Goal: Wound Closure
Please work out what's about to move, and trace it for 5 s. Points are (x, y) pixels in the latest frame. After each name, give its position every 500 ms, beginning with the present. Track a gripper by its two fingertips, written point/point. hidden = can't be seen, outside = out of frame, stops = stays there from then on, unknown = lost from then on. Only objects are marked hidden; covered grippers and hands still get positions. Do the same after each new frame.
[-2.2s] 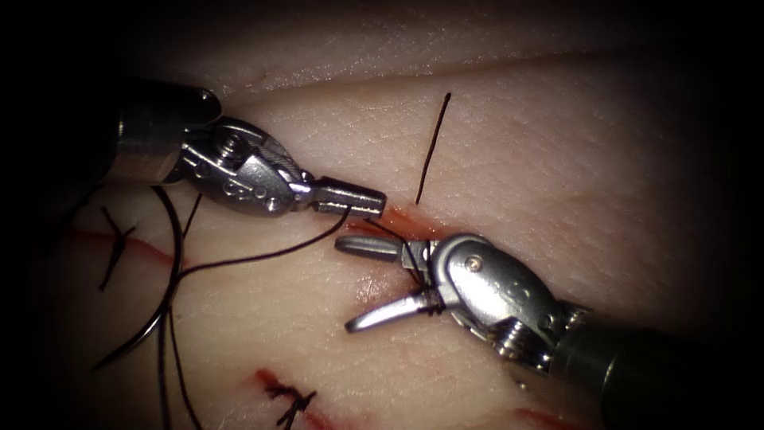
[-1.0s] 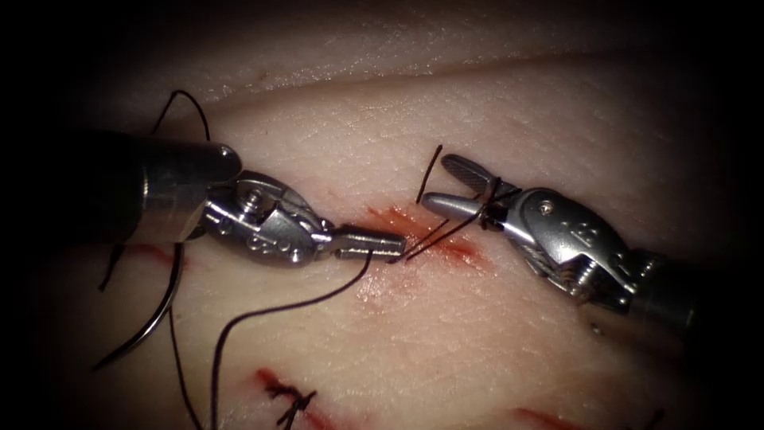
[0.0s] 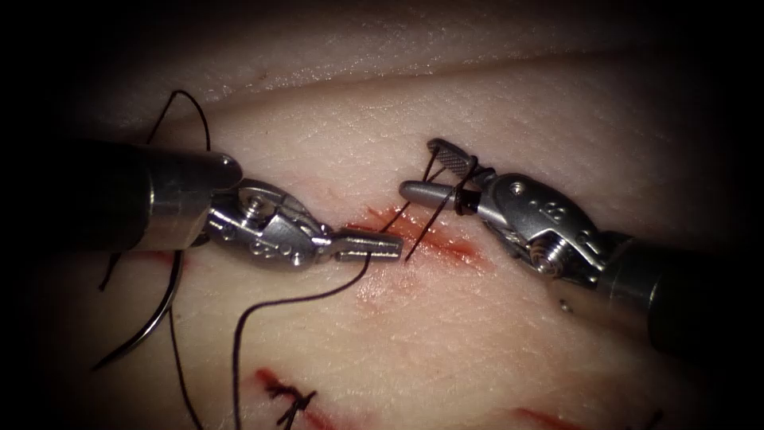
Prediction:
black suture thread: (281, 299) (284, 308) (288, 283) (292, 258) (296, 233) (289, 216) (287, 205) (260, 204) (256, 184) (260, 244) (262, 297)
left gripper: (402, 241)/(400, 254) (406, 256)/(403, 268) outside outside outside outside outside outside (365, 73)/(365, 92) (359, 200)/(357, 219) (353, 282)/(348, 300)
right gripper: (430, 145)/(400, 189) (403, 162)/(399, 172) (403, 200)/(397, 209) (403, 237)/(396, 246) (402, 275)/(394, 283) (400, 281)/(390, 289) (396, 286)/(386, 295) (417, 289)/(372, 333) (430, 272)/(388, 341) (395, 211)/(385, 236) (342, 158)/(339, 171)

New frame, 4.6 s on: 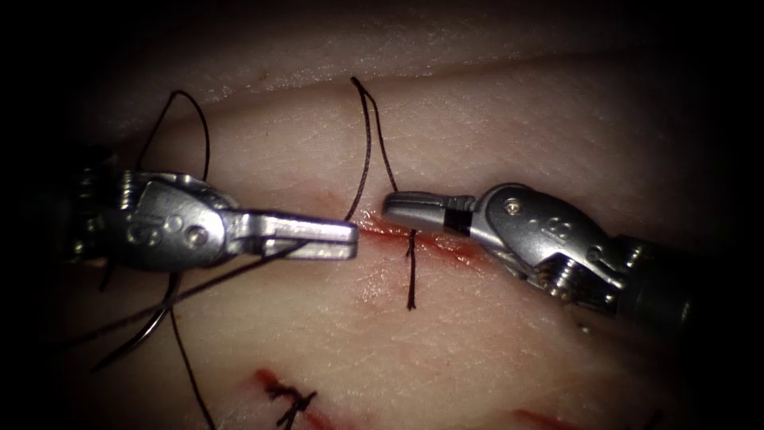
black suture thread: (260, 260) (263, 306) (257, 245) (257, 224) (258, 216) (260, 220) (260, 226) (260, 228) (255, 243) (246, 266) (236, 289)
left gripper: (357, 232)/(355, 251) (352, 295)/(346, 312) (371, 245)/(366, 259) (385, 219)/(380, 232) (387, 207)/(381, 221) (381, 211)/(376, 225) (376, 221)/(371, 235) (375, 225)/(370, 239) outside outside outside
right gripper: (386, 197)/(383, 210) (331, 148)/(328, 161) (349, 161)/(347, 176) (366, 238)/(370, 252) (373, 279)/(396, 310) (376, 290)/(409, 329) (383, 282)/(398, 304) (371, 275)/(406, 323) (374, 262)/(410, 311) (387, 245)/(411, 279) (400, 228)/(412, 246)

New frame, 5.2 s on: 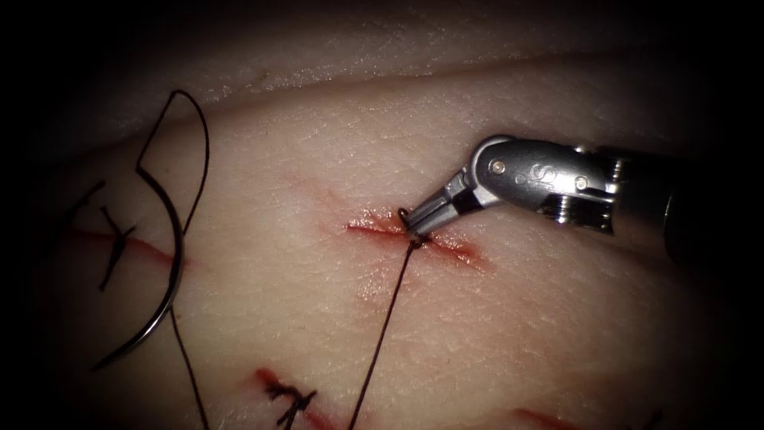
black suture thread: (233, 299) (233, 299) (234, 299) (235, 299) (235, 299) (238, 301) (239, 264) (240, 217) (241, 180) stops
left gripper: outside outside outside outside outside outside outside outside (472, 140)/(458, 161) (489, 108)/(479, 129) (507, 77)/(501, 96)
right gripper: (405, 221)/(412, 233) (399, 218)/(406, 231) (394, 215)/(401, 227) (391, 211)/(397, 222) (407, 165)/(428, 226) (423, 171)/(427, 196) (393, 192)/(392, 205) (353, 214)/(350, 226) (317, 230)/(313, 242) (300, 229)/(296, 242) (283, 227)/(280, 241)

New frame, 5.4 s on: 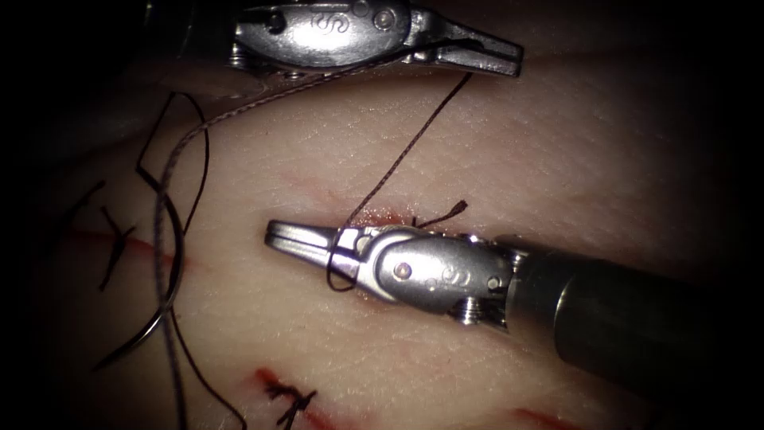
black suture thread: (245, 185) (245, 205) (245, 219) (246, 240) (249, 263) (251, 287) (251, 299) (257, 293) stops
curved suture needle: (170, 282) (170, 282) (170, 282) (176, 275) (183, 267) (191, 259) stops
left gripper: (522, 53)/(518, 70) (457, 100)/(455, 115) (420, 139)/(419, 153) (405, 184)/(403, 198) (393, 231)/(392, 245) (381, 278)/(380, 293) (402, 290)/(401, 306) (414, 279)/(413, 294) stops
right gripper: (270, 226)/(266, 240) (283, 255)/(280, 270) (308, 228)/(299, 271) (338, 203)/(319, 257) (368, 181)/(338, 241) (398, 160)/(357, 225) (434, 186)/(392, 221) (460, 203)/(418, 229) (456, 198)/(418, 220) (449, 193)/(417, 211) (433, 189)/(405, 202)

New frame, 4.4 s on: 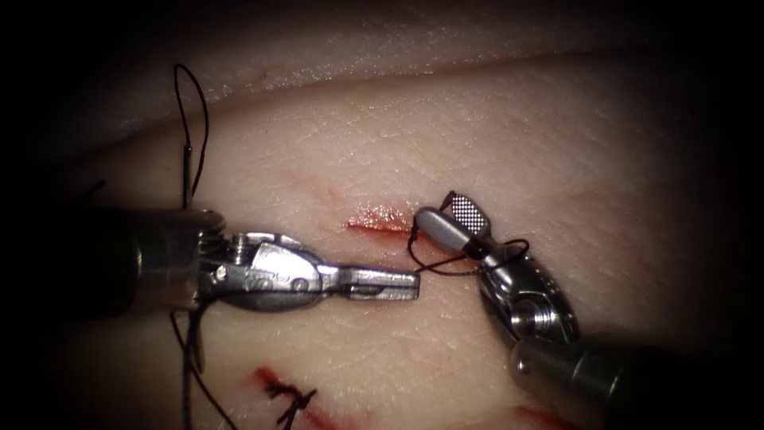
black suture thread: (257, 293) (257, 293) (257, 293) (257, 296) (258, 292) (266, 258) (275, 225) (314, 213) (323, 210) (315, 208) (281, 206)
left gripper: (419, 279)/(418, 294) (416, 281)/(415, 295) (413, 283)/(411, 297) (411, 287)/(409, 302) (407, 268)/(404, 283) (393, 157)/(391, 171) (380, 45)/(377, 59) outside outside outside outside
right gripper: (452, 193)/(419, 213) (436, 190)/(407, 204) (422, 185)/(399, 196) (419, 181)/(405, 189) (416, 181)/(408, 188) (411, 201)/(402, 209) (407, 221)/(396, 229) (415, 234)/(404, 242) (415, 245)/(405, 252) (425, 244)/(408, 256) (448, 241)/(415, 268)

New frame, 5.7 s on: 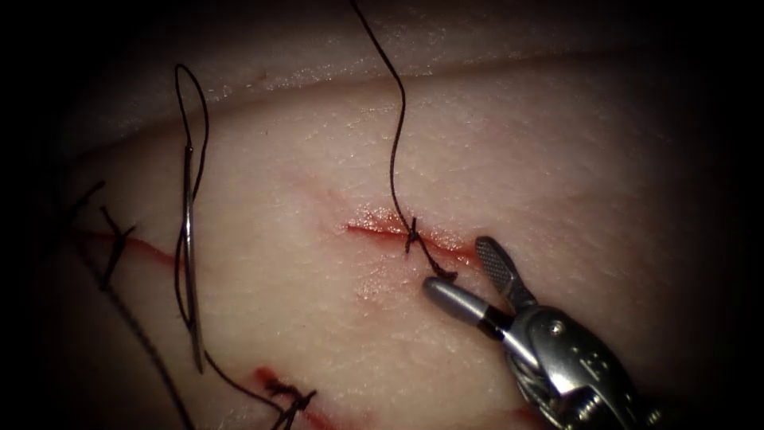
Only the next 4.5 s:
black suture thread: (233, 203) (256, 197) (253, 197) (251, 208) (239, 261) (228, 314) (221, 354) (230, 336) (244, 294) (241, 296)
left gripper: outside outside outside outside outside outside (420, 387)/(415, 419) outside (324, 225)/(306, 352) (312, 236)/(298, 314)
right gripper: (481, 238)/(425, 283) (443, 202)/(391, 248) (410, 185)/(361, 236) (408, 171)/(361, 224) (497, 174)/(453, 228) (585, 176)/(544, 233) (631, 193)/(605, 231) (607, 213)/(593, 242) (583, 212)/(556, 270) (571, 219)/(546, 277)

